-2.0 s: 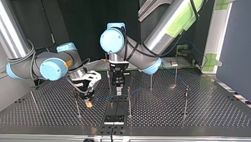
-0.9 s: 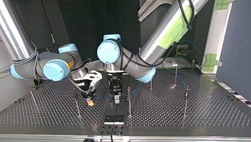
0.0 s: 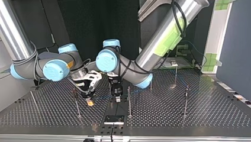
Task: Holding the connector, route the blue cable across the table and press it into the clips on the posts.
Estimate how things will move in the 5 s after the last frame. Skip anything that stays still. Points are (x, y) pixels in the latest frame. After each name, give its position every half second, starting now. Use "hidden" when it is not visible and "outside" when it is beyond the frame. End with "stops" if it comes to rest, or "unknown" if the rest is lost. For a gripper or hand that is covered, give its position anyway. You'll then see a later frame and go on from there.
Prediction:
small cable connector: (93, 98) (95, 98) (93, 94) (92, 88) (92, 80) (94, 74) (95, 68) (94, 65) (92, 68) (89, 71) (85, 74)
robot's left gripper: (118, 100) (121, 96) (120, 93) (118, 82) (119, 75) (120, 69) (116, 70) (116, 70) (116, 73) (118, 78) (120, 80)
robot's right gripper: (93, 100) (94, 99) (92, 97) (92, 90) (92, 80) (93, 71) (93, 66) (93, 66) (92, 68) (89, 71) (85, 75)

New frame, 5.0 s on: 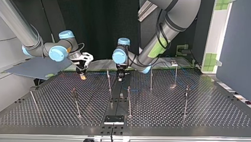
robot's left gripper: (120, 80) (118, 83) (119, 80) (118, 79) (118, 70) (113, 65) (108, 64) (100, 67) (98, 66) (97, 74) (97, 74)

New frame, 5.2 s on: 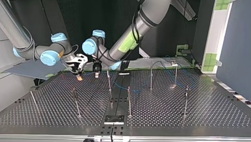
blue cable: (151, 73) (151, 73) (151, 73) (149, 74) (146, 76) (144, 78) (140, 79) (137, 81) (135, 82) (135, 82) (134, 83)
small cable connector: (82, 75) (82, 75) (82, 76) (78, 79) (74, 82) (69, 84) (63, 86) (60, 88) (59, 91) (57, 93) (56, 94)
robot's left gripper: (97, 75) (97, 75) (97, 75) (95, 77) (90, 78) (88, 80) (87, 84) (85, 92) (87, 98) (90, 101) (89, 99)
robot's right gripper: (82, 76) (82, 76) (82, 76) (78, 81) (72, 85) (69, 86) (63, 88) (60, 90) (59, 93) (57, 96) (55, 97)

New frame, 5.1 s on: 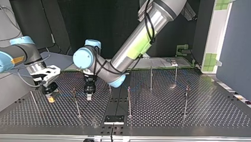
robot's left gripper: (89, 98) (90, 94) (86, 92) (82, 82) (82, 80) (84, 79) (87, 72) (96, 64) (102, 56) (107, 50) (112, 45)

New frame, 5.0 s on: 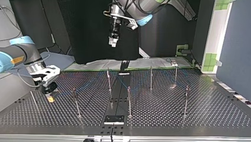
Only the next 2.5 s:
robot's left gripper: (112, 45) (118, 40) (123, 35) stops

